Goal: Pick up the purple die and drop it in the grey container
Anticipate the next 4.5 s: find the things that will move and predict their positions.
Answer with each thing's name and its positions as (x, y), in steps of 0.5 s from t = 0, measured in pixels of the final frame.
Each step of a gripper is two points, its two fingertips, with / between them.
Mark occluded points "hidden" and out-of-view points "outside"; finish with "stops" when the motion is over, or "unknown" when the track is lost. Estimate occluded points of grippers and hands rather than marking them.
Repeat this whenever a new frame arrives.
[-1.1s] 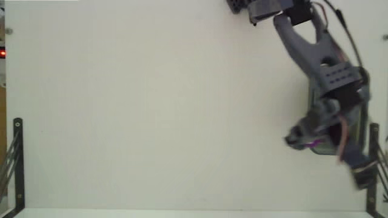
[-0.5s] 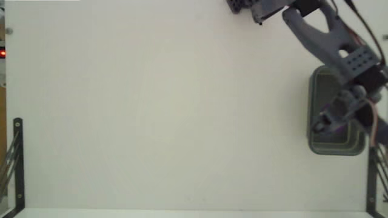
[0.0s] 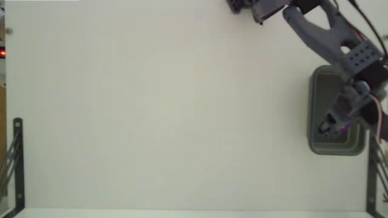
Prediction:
purple light-up die: (339, 119) (336, 112) (340, 98) stops
gripper: (354, 121)/(336, 98) (357, 120)/(321, 73) (357, 120)/(321, 73) (352, 118)/(317, 71) (334, 118)/(305, 69) (307, 113)/(287, 61) (283, 103)/(273, 51) (267, 94)/(264, 42) (262, 89)/(261, 39) (262, 89)/(261, 40)

